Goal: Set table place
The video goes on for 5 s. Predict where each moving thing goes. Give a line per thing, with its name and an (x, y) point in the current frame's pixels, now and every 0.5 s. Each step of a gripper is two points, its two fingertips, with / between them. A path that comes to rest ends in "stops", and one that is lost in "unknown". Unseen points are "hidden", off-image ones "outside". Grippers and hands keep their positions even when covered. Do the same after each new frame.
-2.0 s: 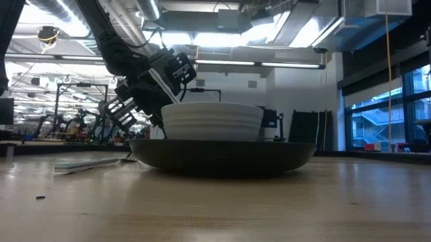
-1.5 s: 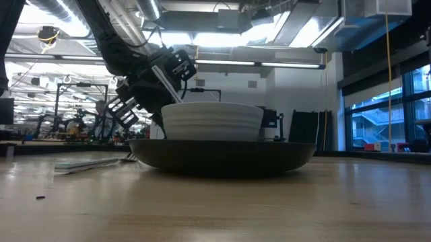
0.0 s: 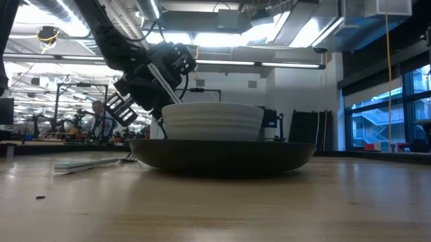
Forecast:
white ribbed bowl: (212, 126) (212, 126) (211, 126) (211, 126) (211, 126) (211, 126) (211, 126) (211, 126) (211, 126) (217, 126) (221, 126)
robot's left gripper: (165, 88)/(173, 81) (145, 85)/(156, 79) (133, 80)/(145, 73) (146, 71)/(157, 63) (179, 32)/(186, 24) outside (157, 57)/(157, 57) (148, 104)/(148, 104) (165, 126)/(165, 126) (173, 123)/(173, 123) (171, 124)/(171, 124)

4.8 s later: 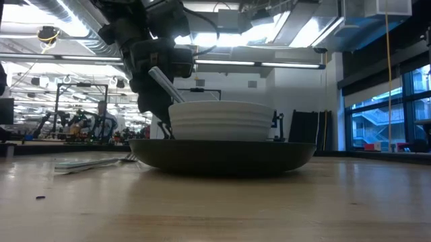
robot's left gripper: (172, 123)/(172, 123) (159, 123)/(159, 123) (159, 12)/(159, 12) outside outside outside outside outside outside (108, 10)/(108, 10) (110, 20)/(110, 20)
robot's right gripper: outside outside outside outside outside outside outside outside outside outside (342, 2)/(338, 7)

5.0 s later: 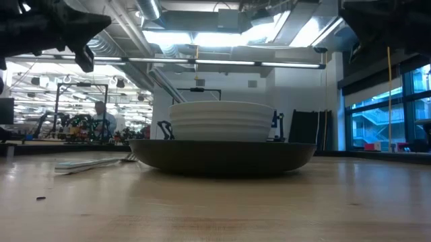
robot's left gripper: (110, 20)/(110, 20) (114, 41)/(114, 41) (114, 50)/(114, 50) stops
robot's right gripper: (342, 2)/(338, 7) (337, 18)/(334, 23) (337, 37)/(334, 42) (336, 39)/(333, 43) (346, 16)/(343, 21) outside (415, 14)/(405, 20) stops

